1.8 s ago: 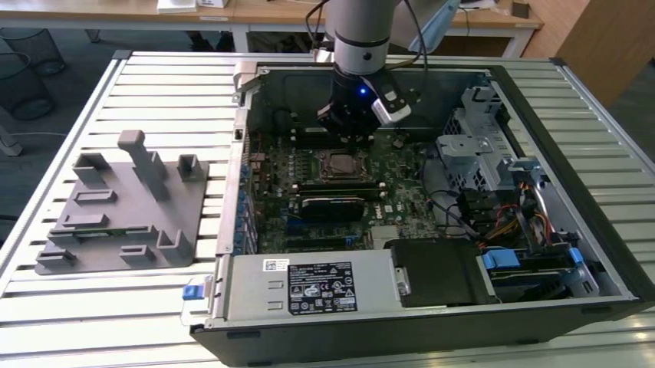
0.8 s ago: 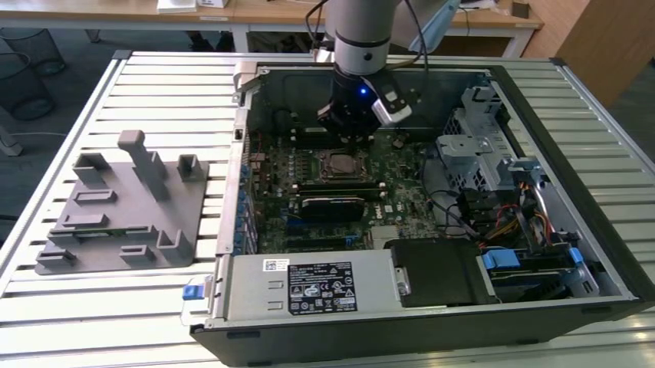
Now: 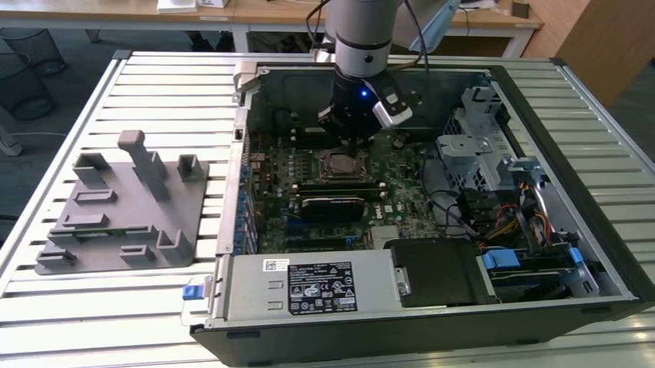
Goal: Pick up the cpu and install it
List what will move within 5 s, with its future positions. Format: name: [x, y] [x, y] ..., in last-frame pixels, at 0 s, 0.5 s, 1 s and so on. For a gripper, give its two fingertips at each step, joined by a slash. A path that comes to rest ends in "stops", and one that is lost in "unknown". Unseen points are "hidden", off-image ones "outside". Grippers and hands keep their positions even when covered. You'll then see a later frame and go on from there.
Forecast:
gripper: [350, 161]/[350, 161] [351, 161]/[350, 161] [351, 160]/[350, 160] [351, 162]/[351, 162] [351, 162]/[351, 162] [349, 158]/[349, 158] [341, 158]/[341, 158] [340, 154]/[340, 154] [339, 147]/[338, 147] stops

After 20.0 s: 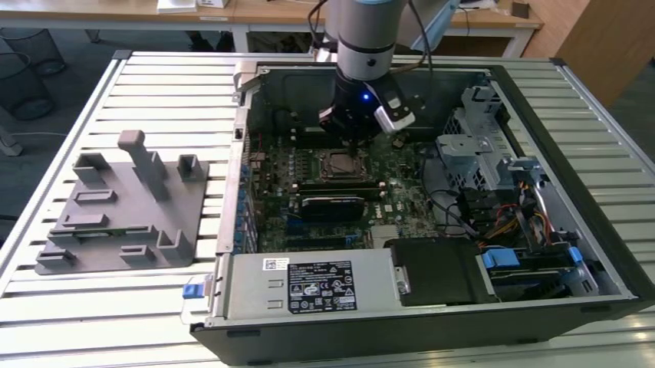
gripper: [351, 162]/[351, 162] [353, 166]/[352, 166] [353, 164]/[353, 164] [354, 157]/[354, 157] [355, 161]/[354, 161] [355, 166]/[354, 166] [353, 163]/[353, 163] [353, 164]/[352, 164] [353, 169]/[352, 169] [353, 176]/[353, 176] [346, 179]/[346, 179]

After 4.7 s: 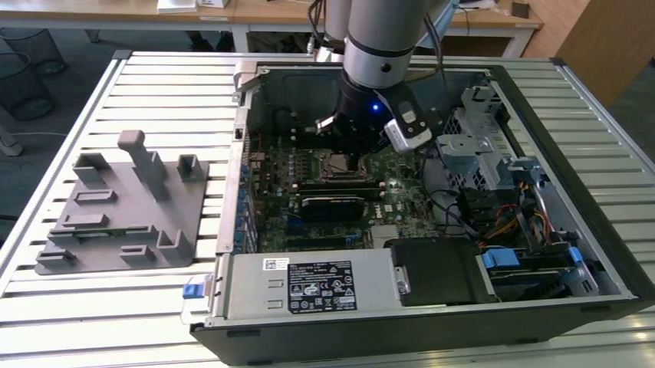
gripper: [352, 177]/[352, 177] [345, 181]/[345, 181] [340, 184]/[339, 184] [335, 186]/[335, 186] [334, 187]/[334, 187] [333, 188]/[333, 188] [332, 188]/[332, 189] [332, 189]/[331, 189] stops

